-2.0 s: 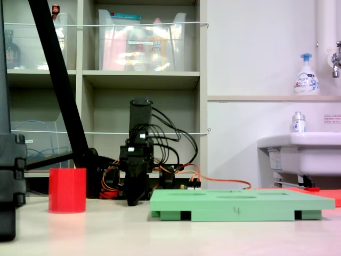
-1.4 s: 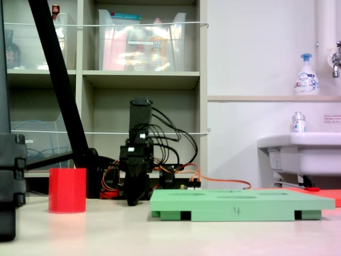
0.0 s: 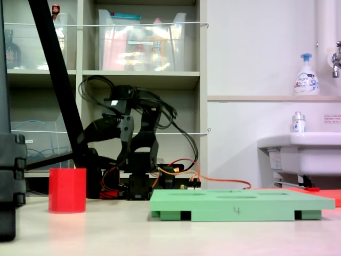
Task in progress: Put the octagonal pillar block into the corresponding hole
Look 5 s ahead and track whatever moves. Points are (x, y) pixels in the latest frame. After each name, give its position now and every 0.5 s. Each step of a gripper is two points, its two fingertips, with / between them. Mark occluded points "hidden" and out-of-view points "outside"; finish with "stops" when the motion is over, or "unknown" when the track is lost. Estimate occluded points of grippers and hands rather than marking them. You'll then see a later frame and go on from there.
red octagonal pillar block: (67, 190) (67, 190) (67, 190) (67, 190) (70, 189) (75, 188) (93, 181) (125, 170) (156, 160) (174, 167) (182, 170)
black robot gripper: (79, 141)/(119, 164) (59, 128)/(109, 158) (45, 155)/(102, 188) (41, 169)/(99, 200) (44, 175)/(92, 191) (53, 174)/(96, 187) (75, 169)/(116, 178) (110, 158)/(149, 164) (140, 149)/(180, 152) (157, 157)/(199, 159) (165, 161)/(207, 163)

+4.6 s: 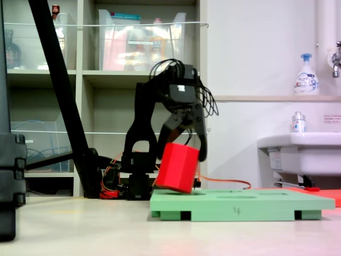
red octagonal pillar block: (177, 168) (183, 170) (188, 172) (189, 172) (190, 173) (191, 174) (189, 172) (187, 171) stops
black robot gripper: (160, 158)/(201, 160) (165, 161)/(208, 163) (170, 164)/(213, 165) (171, 164)/(214, 165) (172, 164)/(214, 166) (174, 165)/(215, 170) (171, 164)/(212, 168) (169, 162)/(210, 167) stops

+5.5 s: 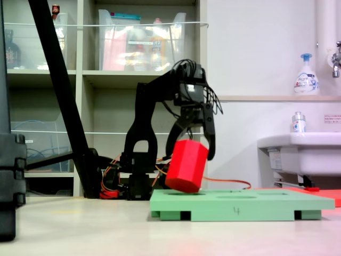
red octagonal pillar block: (186, 166) (191, 166) (188, 167) (182, 171) (181, 175) (184, 181) (186, 186) (187, 189) stops
black robot gripper: (168, 155)/(210, 159) (174, 156)/(214, 159) (170, 156)/(211, 160) (163, 158)/(205, 163) (159, 159)/(204, 167) (158, 158)/(205, 172) (158, 158)/(207, 177) (147, 137)/(203, 162) (130, 77)/(176, 105) (115, 116)/(138, 142) (136, 204)/(139, 204)

